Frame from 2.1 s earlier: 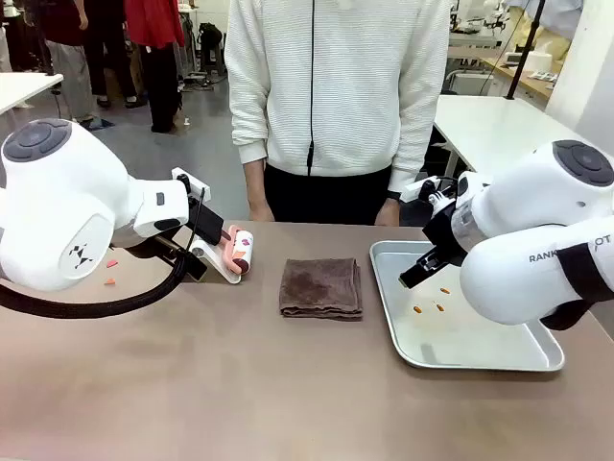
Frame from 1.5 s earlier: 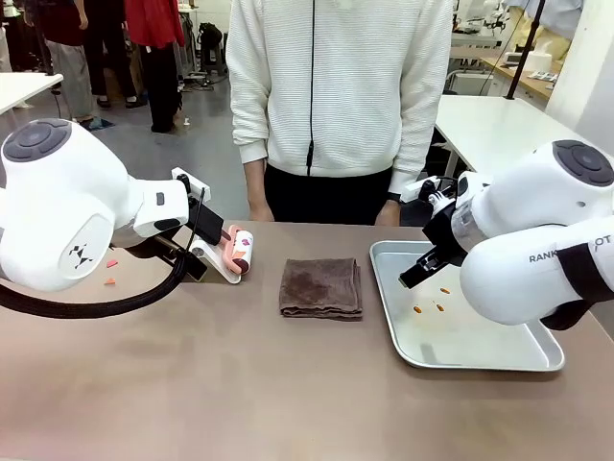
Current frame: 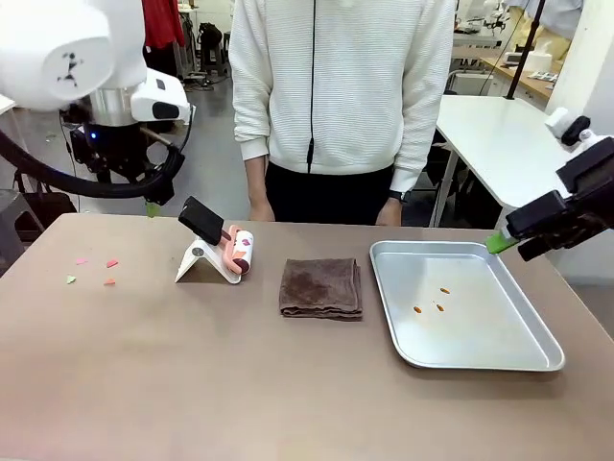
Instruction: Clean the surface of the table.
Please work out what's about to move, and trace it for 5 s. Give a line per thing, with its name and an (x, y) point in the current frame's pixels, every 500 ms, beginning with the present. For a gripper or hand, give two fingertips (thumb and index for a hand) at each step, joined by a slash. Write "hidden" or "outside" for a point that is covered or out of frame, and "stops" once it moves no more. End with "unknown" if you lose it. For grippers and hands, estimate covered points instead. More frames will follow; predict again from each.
robot's left gripper: (152, 213)/(107, 188) (150, 222)/(108, 196) (153, 223)/(110, 197) (149, 222)/(125, 224) (26, 223)/outside outside (6, 220)/outside (79, 172)/(48, 214) (174, 136)/(130, 174) (221, 161)/(179, 180) (221, 211)/(180, 221)
robot's right gripper: (515, 258)/(483, 249) (494, 278)/(460, 278) (495, 277)/(461, 276) (516, 267)/(500, 242) outside outside outside (571, 246)/(577, 189) (413, 246)/(385, 210) (368, 276)/(335, 247) (367, 278)/(335, 248)

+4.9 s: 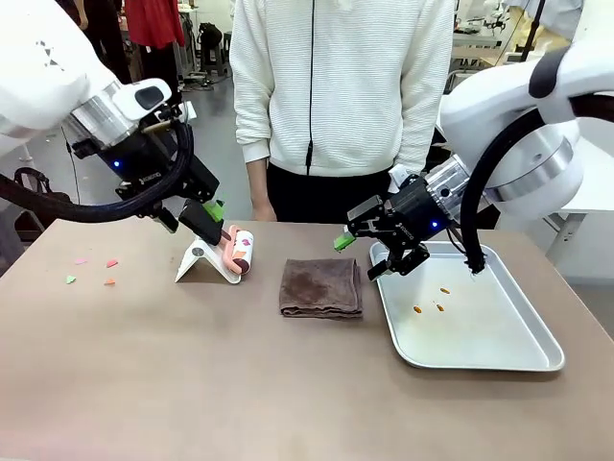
robot's left gripper: (221, 217)/(179, 227) (222, 199)/(180, 210) (212, 234)/(170, 241) (194, 232)/(153, 246) (215, 224)/(180, 250) (220, 209)/(190, 239) (218, 203)/(190, 232) (217, 199)/(193, 230) (218, 201)/(194, 231) (221, 199)/(197, 228) (219, 204)/(195, 231)
robot's right gripper: (368, 278)/(335, 248) (372, 279)/(338, 251) (374, 282)/(334, 263) (356, 288)/(317, 269) (353, 287)/(314, 268) (353, 290)/(314, 272) (352, 290)/(314, 272) (354, 289)/(316, 270) (365, 281)/(324, 271) (365, 286)/(325, 277) (350, 287)/(334, 283)

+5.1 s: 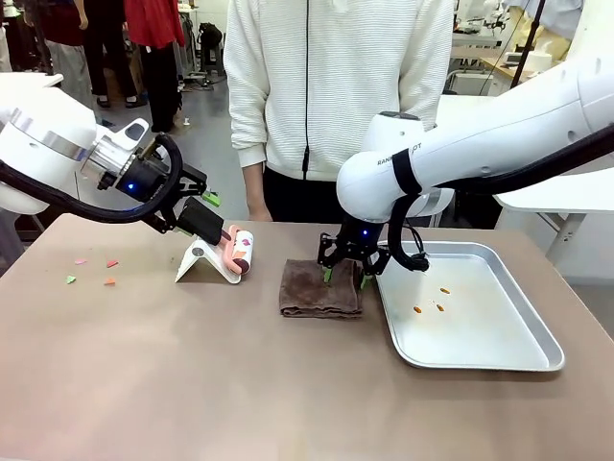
pink lint roller with black handle: (220, 238) (223, 239) (225, 234) (225, 231) (218, 212) (182, 192) (145, 172) (84, 166) (47, 172) (38, 178) (38, 178)
folded brown cloth: (321, 289) (319, 289) (318, 289) (314, 288) (309, 281) (345, 264) (382, 248) (480, 220) (538, 206) stops
hand on the left: (271, 237)/(263, 250) (271, 237)/(263, 250) (269, 237)/(262, 250) (269, 237)/(261, 250) (269, 237)/(261, 250) (270, 236)/(262, 249) (270, 236)/(263, 248) (271, 235)/(263, 247) (271, 234)/(263, 247) (270, 233)/(262, 245) (257, 212)/(238, 224)
robot's left gripper: (218, 206)/(196, 231) (215, 215)/(202, 229) (212, 220)/(206, 225) (211, 219)/(206, 224) (209, 200)/(204, 207) (185, 181)/(182, 190) (132, 154)/(131, 165) (47, 155)/(48, 166) outside stops
robot's right gripper: (346, 286)/(337, 284) (342, 288)/(340, 288) (341, 289)/(340, 288) (340, 289)/(339, 289) (322, 272)/(321, 272) (322, 229)/(321, 228) (377, 220)/(377, 219) (510, 191)/(511, 190) (563, 180)/(564, 178) stops

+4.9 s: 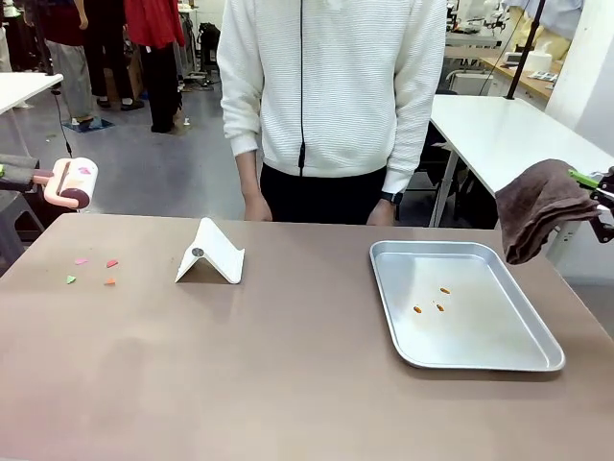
pink lint roller with black handle: (38, 178) (38, 178) (38, 178) (38, 186) (36, 206) (33, 225) (31, 245) (35, 256) (58, 257) (84, 264) (78, 258)
green paper scrap: (71, 279) (71, 279) (71, 279) (71, 279) (71, 279) (71, 279) (71, 279) (71, 279) hidden (125, 291) hidden
orange paper scrap: (109, 281) (109, 281) (109, 281) (109, 281) (109, 281) (109, 281) (109, 281) (109, 281) (114, 283) (129, 289) (123, 283)
hand on the left: (270, 226)/(256, 239) (204, 158)/(165, 163) (182, 167)/(141, 177) (183, 167)/(143, 178) (184, 169)/(145, 179) (185, 171)/(147, 183) (186, 173)/(149, 186) (187, 177)/(152, 190) (202, 191)/(177, 203) (243, 233)/(234, 245) (240, 239)/(232, 251)
hand on the right: (367, 235)/(373, 249) (365, 236)/(370, 250) (364, 236)/(370, 249) (364, 235)/(369, 249) (363, 235)/(369, 249) (362, 235)/(368, 249) (361, 235)/(367, 249) (358, 236)/(364, 249) (350, 237)/(356, 250) stops
robot's left gripper: outside/(1, 184) outside/(1, 184) outside/(1, 184) outside/(1, 185) outside outside outside (0, 250)/outside (29, 252)/(24, 257) (54, 260)/(50, 265) (52, 255)/(47, 261)

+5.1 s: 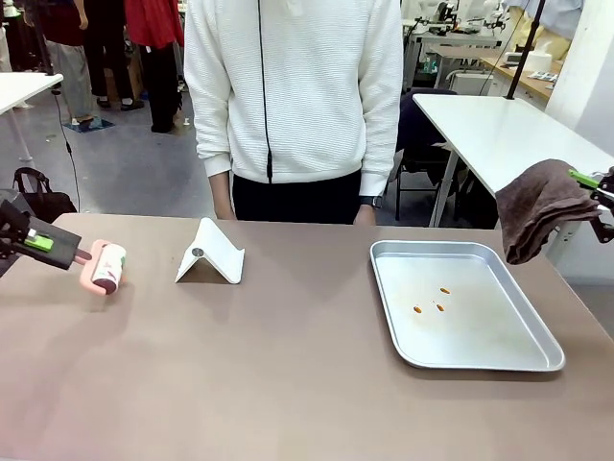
pink lint roller with black handle: (77, 256) (28, 229) (17, 208) (5, 188) (1, 175) (2, 187) (15, 218) (35, 247) (43, 257) (46, 258) (49, 258)
orange paper scrap: (122, 281) hidden hidden (48, 188) (50, 184) (52, 201) (63, 237) (81, 268) (87, 278) hidden hidden
hand on the left: (239, 240)/(231, 253) (242, 235)/(233, 248) (255, 235)/(247, 247) (268, 234)/(260, 247) (274, 234)/(266, 247) stops
hand on the right: (352, 240)/(359, 254) (348, 237)/(355, 251) (361, 236)/(367, 250) (373, 236)/(379, 249) (376, 235)/(382, 249) stops
robot's left gripper: (47, 251)/(42, 257) outside outside outside outside outside outside outside (9, 254)/(5, 259) (9, 252)/(5, 258) (14, 252)/(9, 258)

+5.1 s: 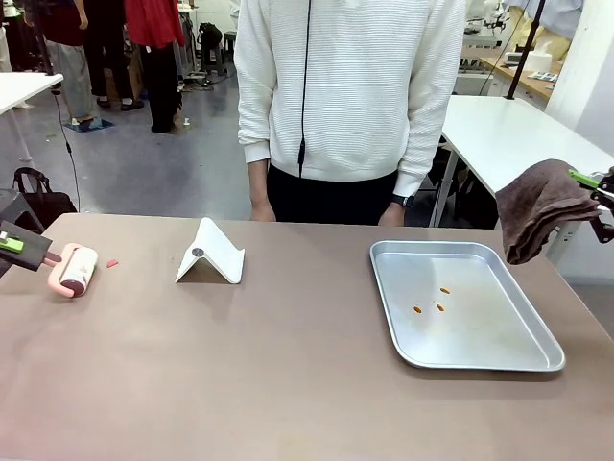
pink lint roller with black handle: (50, 258) (77, 260) (92, 253) (59, 224) (13, 215) (18, 216) (18, 217) (17, 212) (25, 220) (35, 230) (45, 245)
robot's left gripper: (17, 252)/(12, 258) (48, 258)/(44, 264) (70, 249)/(65, 255) (38, 217)/(35, 225) outside outside outside outside outside (1, 222)/outside (18, 239)/(13, 244)

